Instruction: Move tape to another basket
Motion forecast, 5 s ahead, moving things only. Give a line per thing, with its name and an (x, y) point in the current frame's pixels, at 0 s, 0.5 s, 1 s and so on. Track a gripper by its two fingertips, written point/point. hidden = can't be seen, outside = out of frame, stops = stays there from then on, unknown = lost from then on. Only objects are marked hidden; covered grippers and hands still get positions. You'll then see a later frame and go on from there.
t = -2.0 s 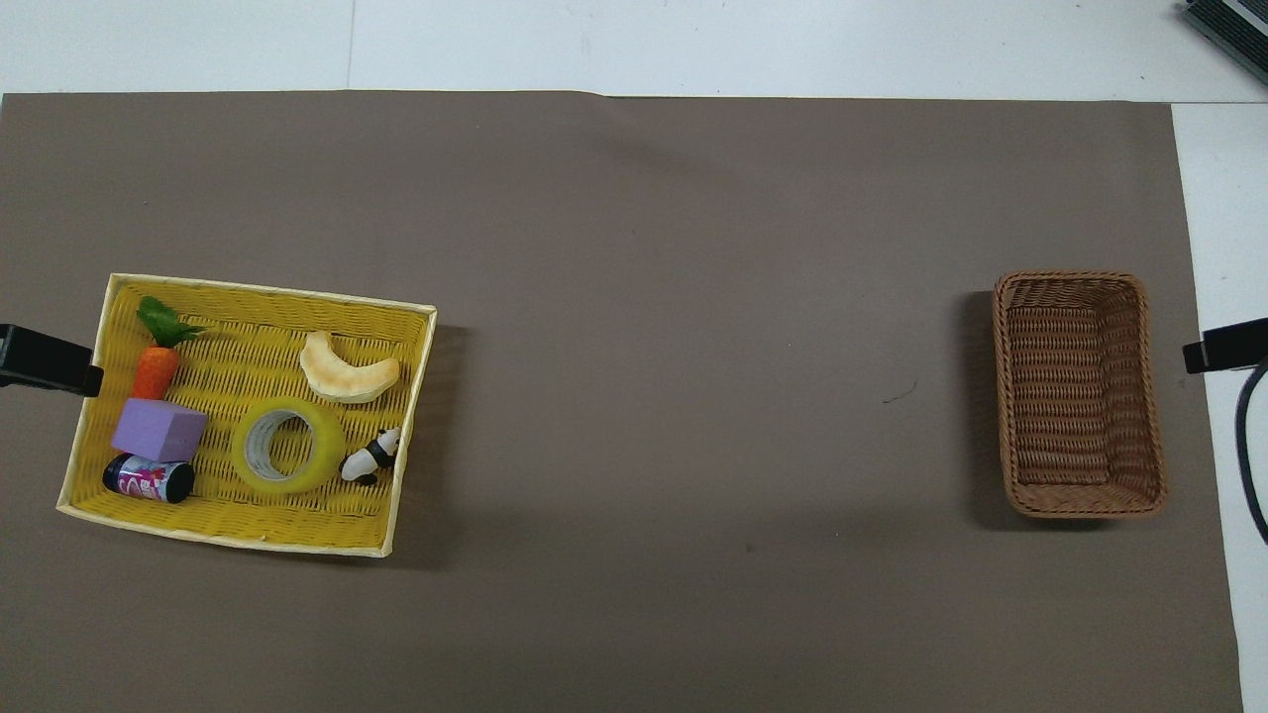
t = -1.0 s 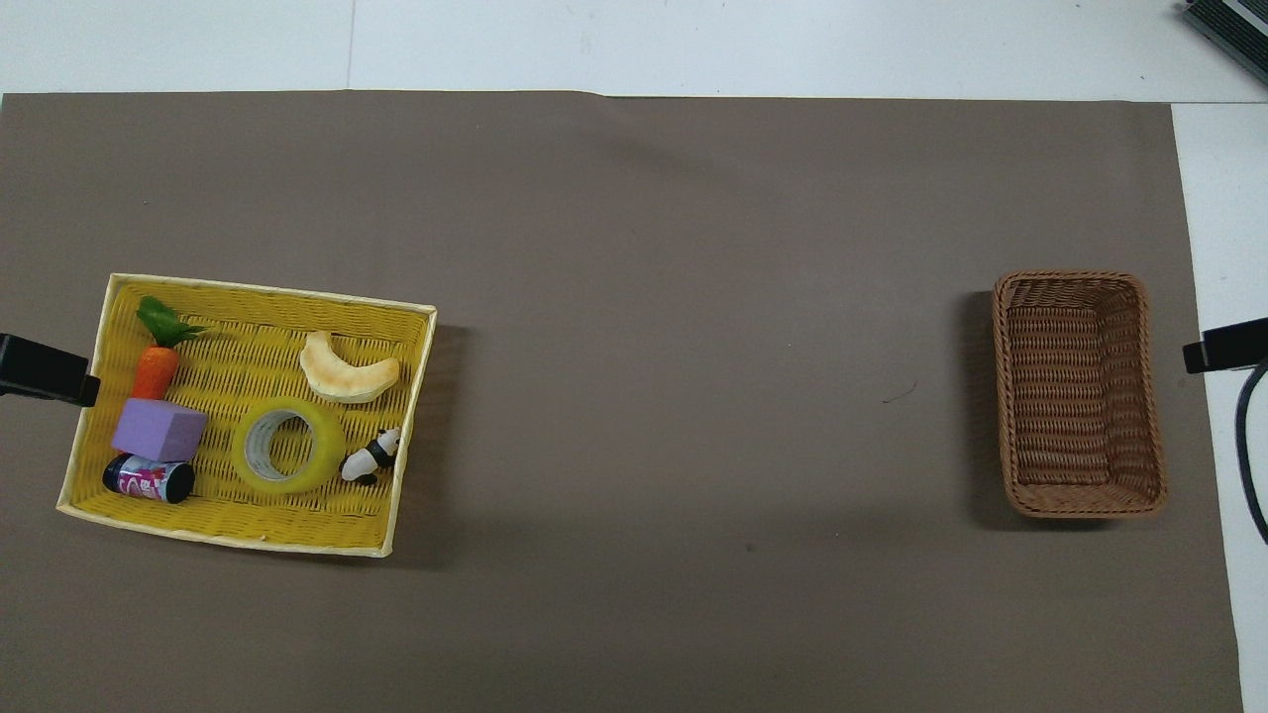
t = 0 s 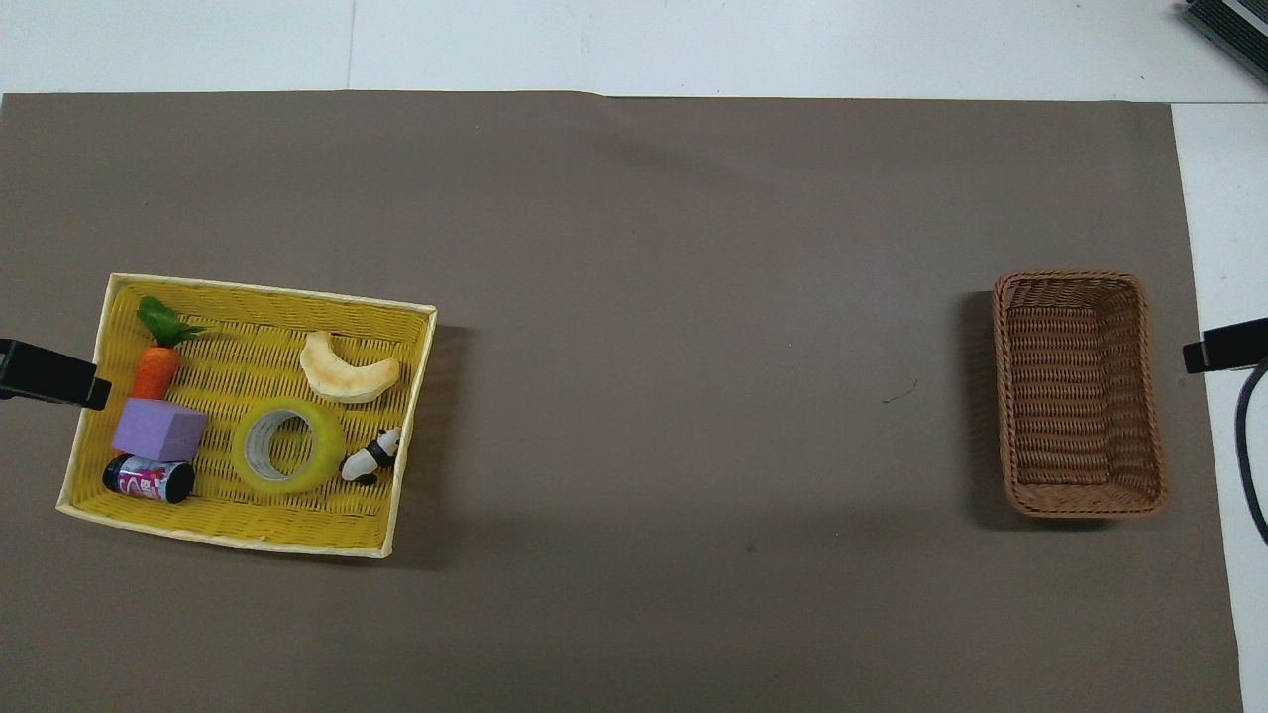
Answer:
yellow tape roll: (287, 446) (287, 446) (287, 446) (287, 446) (287, 446) (287, 446) (287, 444) (279, 431) (242, 394) (268, 388) (386, 391)
robot's left gripper: (92, 393)/outside (65, 401)/outside (68, 405)/outside (163, 419)/(95, 382) (234, 440)/(176, 411) (261, 442)/(210, 424) (267, 432)/(248, 427) (253, 422)/(237, 418) (215, 390)/(197, 388) (232, 387)/(214, 388) (365, 394)/(346, 396)
robot's right gripper: outside/(1196, 358) outside/(1196, 358) outside/(1196, 358) outside/(1196, 358) outside/(1196, 358) outside/(1196, 358) outside/(1196, 358) outside/(1196, 358) outside/(1196, 358) outside/(1196, 358) (1159, 332)/(1053, 358)

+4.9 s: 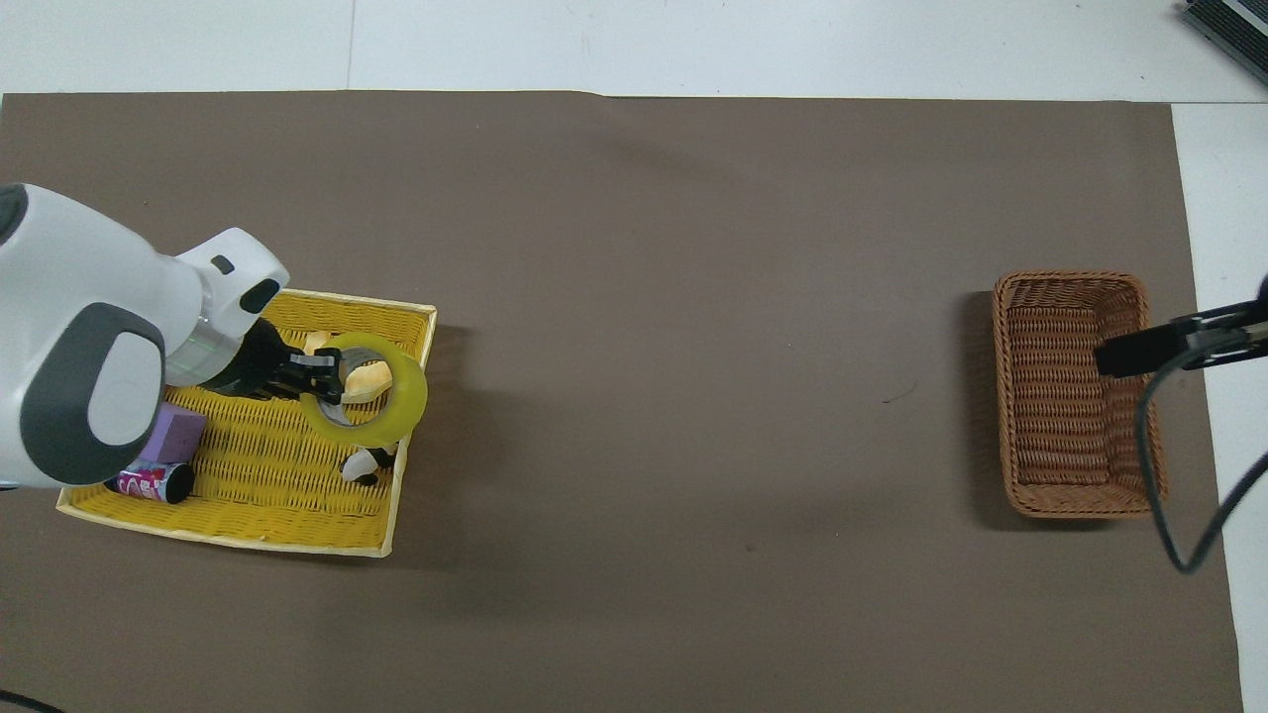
yellow tape roll: (363, 390) (515, 396) (636, 408) (675, 381) (682, 367) (712, 349) (790, 323) (933, 315) (1051, 361) (1071, 387) (1080, 403)
robot's left gripper: (338, 391)/(319, 393) (486, 398)/(468, 401) (616, 412)/(597, 416) (644, 390)/(625, 396) (650, 371)/(631, 378) (655, 366)/(631, 375) (608, 308)/(536, 347) (429, 291)/(355, 329) (234, 307)/(138, 317) (137, 335)/(26, 330) (137, 337)/(26, 332)
robot's right gripper: (1210, 336)/(1100, 358) (907, 347)/(820, 359) (747, 366)/(667, 362) (744, 363)/(669, 354) (729, 367)/(678, 365) (708, 367)/(701, 366) (785, 330)/(785, 330) (945, 318)/(945, 318) (1061, 368)/(1061, 368) (1090, 389)/(1090, 389) (1081, 405)/(1081, 405)

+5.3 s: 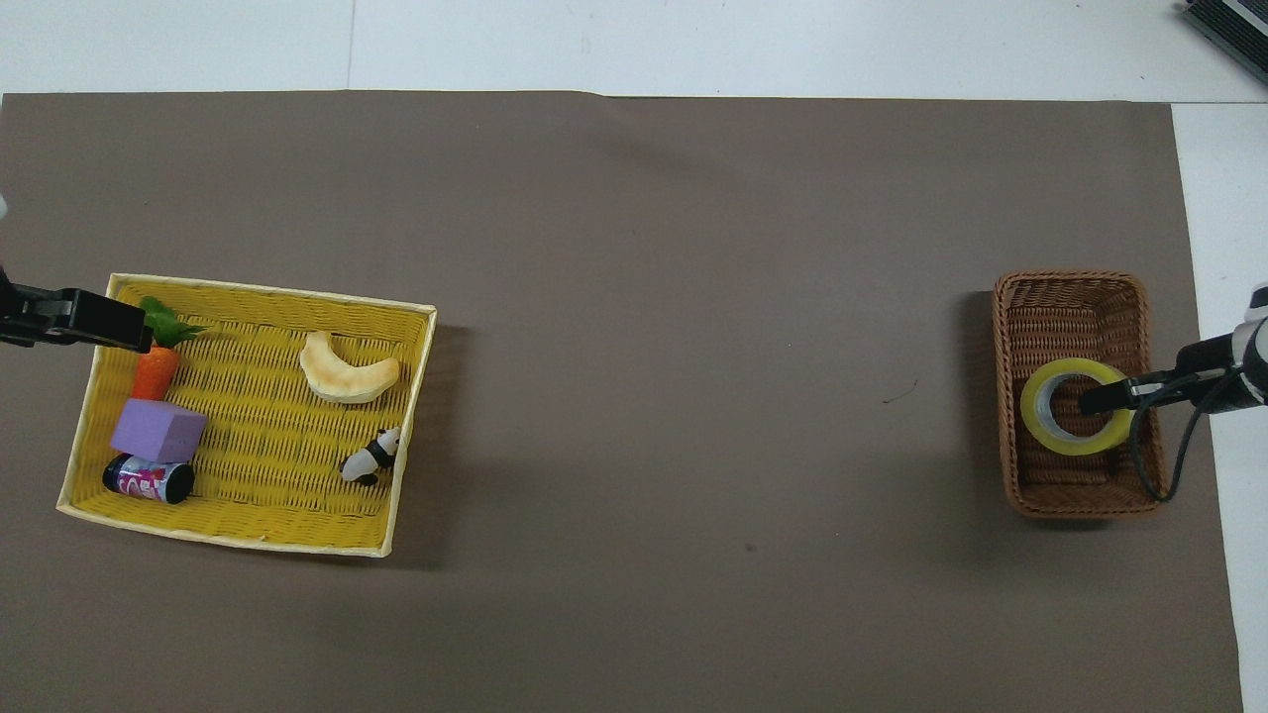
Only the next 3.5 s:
robot's right gripper: (1088, 404)/(1074, 406) (1119, 387)/(1072, 394) (1126, 315)/(1066, 321) (1126, 274)/(1041, 273) (1223, 320)/(1119, 310) outside/(1218, 391) stops

